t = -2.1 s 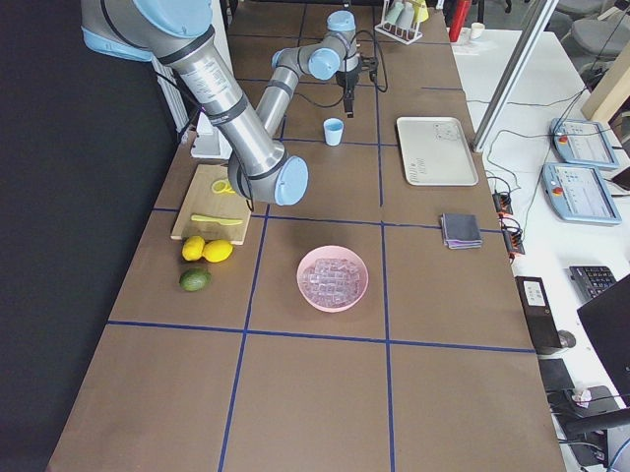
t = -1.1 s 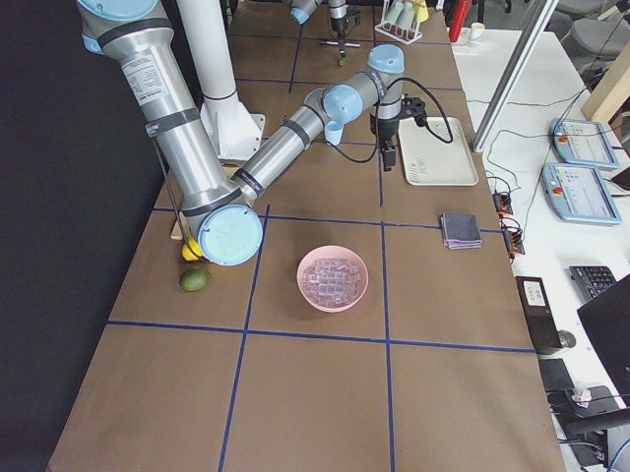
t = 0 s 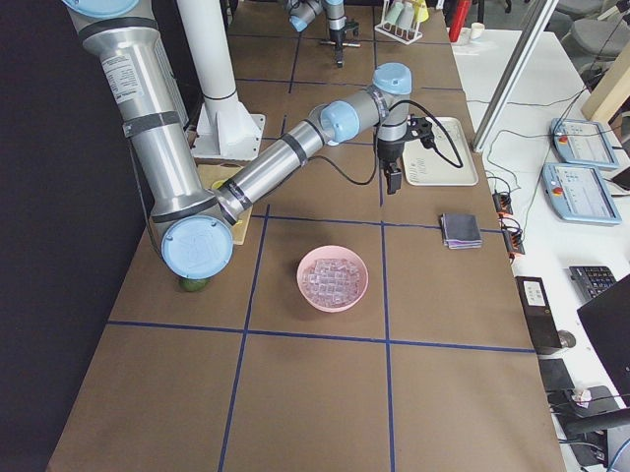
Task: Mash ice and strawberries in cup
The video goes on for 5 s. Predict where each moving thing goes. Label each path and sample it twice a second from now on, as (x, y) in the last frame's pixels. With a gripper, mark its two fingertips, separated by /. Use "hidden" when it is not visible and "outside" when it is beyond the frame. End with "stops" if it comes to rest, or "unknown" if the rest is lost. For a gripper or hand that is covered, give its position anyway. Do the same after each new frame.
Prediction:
small red strawberry: (340, 64) (341, 62) (342, 60) (342, 58) (341, 78) (339, 99) (338, 116) hidden hidden hidden hidden
robot's left gripper: (340, 59)/(340, 67) (340, 60)/(339, 68) (340, 63)/(340, 66) (342, 57)/(342, 60) (342, 72)/(343, 75) (334, 97)/(335, 100) (339, 114)/(340, 118) (339, 115)/(339, 119) (339, 110)/(339, 118) (342, 102)/(342, 110) (357, 77)/(357, 83)
robot's right gripper: (383, 170)/(391, 193) (383, 170)/(391, 194) (382, 171)/(390, 194) (380, 188)/(388, 213) (375, 231)/(385, 260) (369, 269)/(378, 302) (368, 269)/(376, 303) (368, 269)/(376, 303) (369, 268)/(377, 303) (369, 270)/(377, 304) (361, 291)/(368, 325)

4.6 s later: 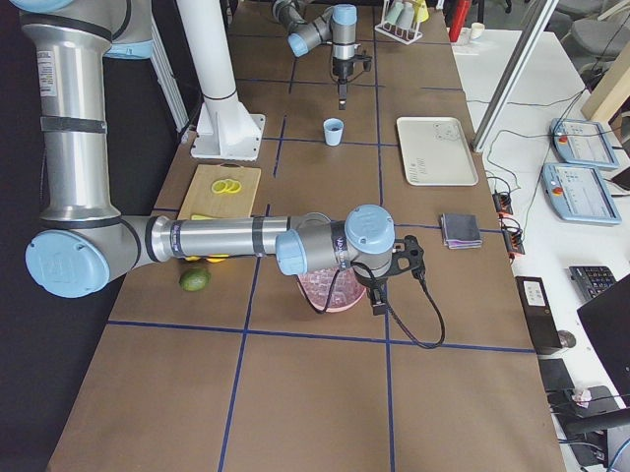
steel muddler with black tip: (340, 43) (340, 43) (340, 43) (340, 43) (340, 43) (340, 43) (340, 43) (340, 43) (340, 43) (347, 41) (353, 41)
robot's left gripper: (344, 99)/(345, 106) (360, 71)/(360, 78) (368, 43)/(366, 50) (360, 25)/(357, 34) (356, 30)/(354, 38) (352, 32)/(351, 40) (347, 38)/(346, 47) (345, 41)/(344, 49) (345, 44)/(344, 49) (347, 45)/(346, 48) (365, 36)/(363, 39)
robot's right gripper: (369, 272)/(376, 306) (359, 293)/(365, 328) (351, 295)/(356, 330) (352, 293)/(357, 328) (354, 293)/(359, 328) stops

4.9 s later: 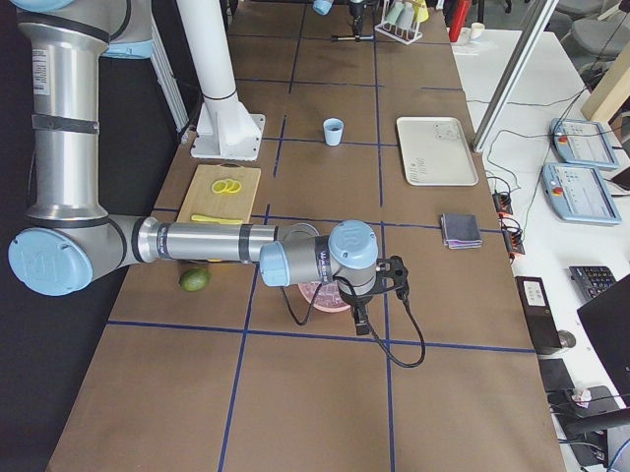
steel muddler with black tip: (352, 38) (354, 48) (356, 58) (352, 71) (345, 83) (343, 87) (340, 90) (338, 95) (336, 99) (335, 104) (335, 108)
robot's left gripper: (359, 39)/(357, 42) (379, 30)/(377, 32) (376, 47)/(372, 49) (362, 64)/(357, 64) (358, 73)/(353, 73) (360, 68)/(355, 70) (349, 79)/(343, 81) (346, 83)/(341, 85) (345, 88)/(340, 90) (346, 92)/(341, 95) (343, 96)/(339, 99)

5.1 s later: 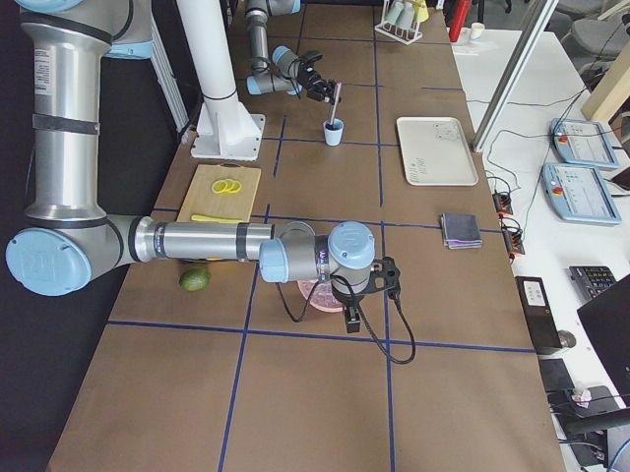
steel muddler with black tip: (335, 109) (333, 105) (335, 95) (346, 75) (352, 58) (352, 48) (352, 38) (348, 36) (343, 38) (343, 41) (343, 43)
robot's left gripper: (343, 97)/(338, 100) (342, 98)/(337, 100) (342, 82)/(337, 84) (352, 51)/(347, 52) (374, 48)/(371, 48) (378, 34)/(378, 33) (362, 33)/(363, 34) (352, 40)/(351, 41) stops
robot's right gripper: (345, 290)/(351, 324) (345, 290)/(351, 324) (346, 290)/(351, 324) (348, 289)/(353, 323) (352, 286)/(358, 319) (353, 285)/(359, 318) (357, 282)/(364, 315) stops

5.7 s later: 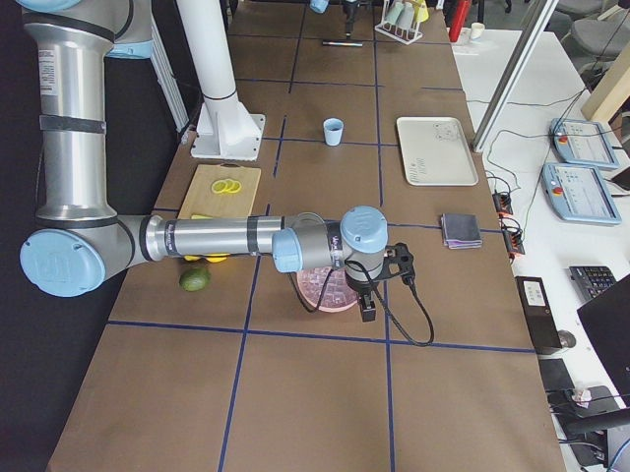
robot's left gripper: (349, 32)/(347, 40) (354, 7)/(349, 15) outside outside outside outside outside outside outside outside outside
robot's right gripper: (359, 281)/(366, 314) (358, 282)/(365, 315) (357, 282)/(363, 316) (356, 284)/(363, 318) (355, 287)/(361, 321) (355, 291)/(361, 325) (355, 293)/(358, 329) stops

